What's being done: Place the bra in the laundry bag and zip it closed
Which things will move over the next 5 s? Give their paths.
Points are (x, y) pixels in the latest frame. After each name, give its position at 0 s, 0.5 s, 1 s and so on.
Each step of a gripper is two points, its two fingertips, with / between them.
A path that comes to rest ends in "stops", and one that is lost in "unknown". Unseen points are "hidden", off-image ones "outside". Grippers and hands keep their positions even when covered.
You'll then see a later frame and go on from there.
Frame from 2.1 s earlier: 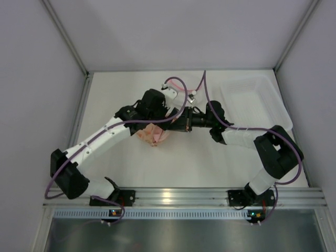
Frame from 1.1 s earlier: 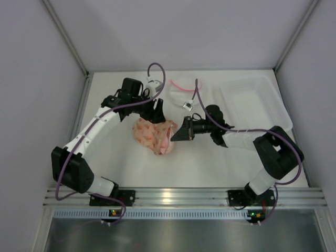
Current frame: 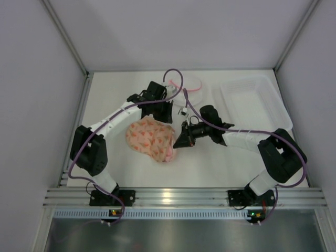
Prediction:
peach floral laundry bag: (151, 139) (151, 140) (152, 138) (158, 127) (161, 126) (161, 132) (162, 132) (160, 133) (163, 132) (169, 138) (163, 138)
robot's left gripper: (171, 122)/(172, 122) (152, 114)/(161, 119) (157, 124)/(167, 135) (154, 125)/(164, 136) (157, 130)/(157, 130) (148, 125)/(158, 135) (154, 130)/(165, 144) (161, 139)/(161, 139) (154, 148)/(154, 148) (154, 153)/(154, 154) (152, 153)/(152, 153)
robot's right gripper: (173, 146)/(173, 146) (173, 147)/(173, 147) (167, 135)/(167, 135) (166, 134)/(166, 134) (165, 133)/(165, 133) (165, 135)/(165, 135) (164, 135)/(164, 135) (161, 134)/(161, 134) (177, 128)/(180, 118) (182, 136)/(177, 116) (176, 153)/(170, 133)

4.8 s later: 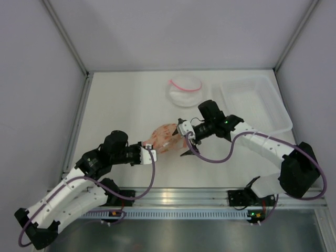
robot's left gripper: (152, 153)/(152, 153) (150, 151)/(150, 151) (147, 144)/(148, 155) (156, 149)/(153, 156) (160, 152)/(158, 156) (160, 153)/(160, 153) (159, 152)/(159, 152) stops
robot's right gripper: (180, 155)/(173, 136) (167, 142)/(167, 142) (165, 146)/(165, 146) (165, 151)/(165, 151) (164, 152)/(164, 152) (165, 153)/(164, 153) (163, 149)/(162, 148) stops

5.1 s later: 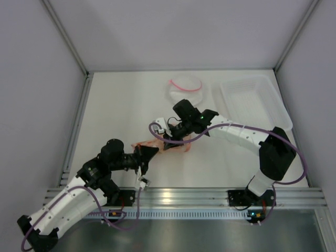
peach floral laundry bag: (165, 141) (166, 139) (167, 138) (168, 137) (169, 135) (170, 136) (170, 141) (169, 145) (169, 148) stops
robot's left gripper: (159, 150)/(159, 150) (152, 136)/(152, 136) (143, 128)/(143, 128) (145, 119)/(145, 119) (151, 119)/(151, 119) (149, 120)/(149, 120) (136, 115)/(136, 115) (137, 122)/(142, 123) (143, 129)/(149, 138) (145, 139)/(148, 147) (148, 138)/(151, 145)
robot's right gripper: (164, 148)/(164, 148) (165, 143)/(165, 143) (169, 136)/(170, 134) (163, 139)/(164, 129) (151, 129)/(153, 121) (152, 125)/(153, 125) (164, 135)/(164, 134) (165, 133)/(165, 133) (171, 142)/(171, 142) (171, 144)/(171, 144) (170, 145)/(170, 145)

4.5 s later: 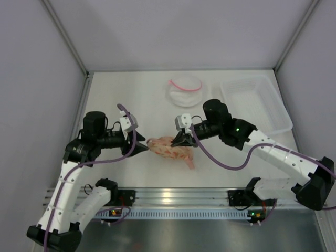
peach floral laundry bag: (171, 149) (170, 149) (169, 149) (170, 148) (170, 148) (170, 149) (171, 149) (173, 147) (174, 147) (178, 150) (180, 152)
robot's left gripper: (146, 139)/(149, 148) (149, 139)/(151, 144) (148, 143)/(148, 143) (149, 139)/(151, 146) (151, 142)/(151, 142) (150, 138)/(152, 146) (146, 141)/(148, 147) (147, 141)/(150, 146) (151, 137)/(154, 142) (152, 136)/(155, 140) (155, 138)/(156, 140)
robot's right gripper: (171, 144)/(171, 144) (170, 145)/(170, 145) (170, 145)/(170, 145) (172, 147)/(172, 146) (172, 147)/(172, 147) (172, 148)/(172, 147) (170, 143)/(170, 142) (167, 140)/(167, 139) (166, 142)/(166, 142) (167, 148)/(167, 148) (169, 151)/(169, 150)

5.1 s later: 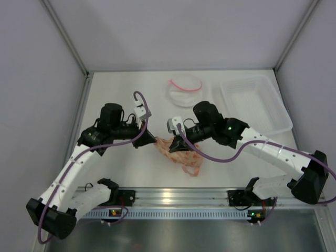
peach floral laundry bag: (181, 152) (183, 154) (184, 154) (181, 152) (177, 151) (179, 152) (180, 153) (180, 160) (180, 168) (179, 170) (177, 170)
robot's left gripper: (156, 139)/(156, 140) (154, 139)/(154, 139) (154, 140)/(154, 140) (153, 137)/(153, 137) (154, 137)/(154, 137) (155, 137)/(155, 137) (158, 141)/(158, 141) (164, 142)/(164, 142) (158, 139)/(160, 141) (154, 135)/(156, 155) (170, 149)/(165, 170)
robot's right gripper: (169, 151)/(169, 151) (169, 151)/(169, 150) (173, 152)/(173, 152) (172, 155)/(170, 142) (156, 145)/(160, 134) (156, 141)/(157, 137) (161, 142)/(161, 142) (168, 145)/(168, 144) (172, 150)/(172, 150) (178, 152)/(177, 152) (174, 154)/(174, 154)

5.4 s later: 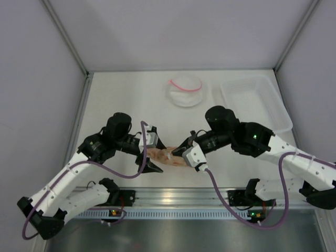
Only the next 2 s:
peach floral laundry bag: (170, 157) (158, 136) (142, 101) (149, 110) (152, 108)
robot's left gripper: (167, 150)/(163, 170) (158, 134)/(158, 134) (143, 97)/(143, 97) (154, 121)/(153, 137) (148, 102)/(160, 116)
robot's right gripper: (172, 154)/(172, 153) (170, 148)/(167, 134) (189, 120)/(193, 104) (197, 123)/(204, 102) (218, 117)/(231, 105)

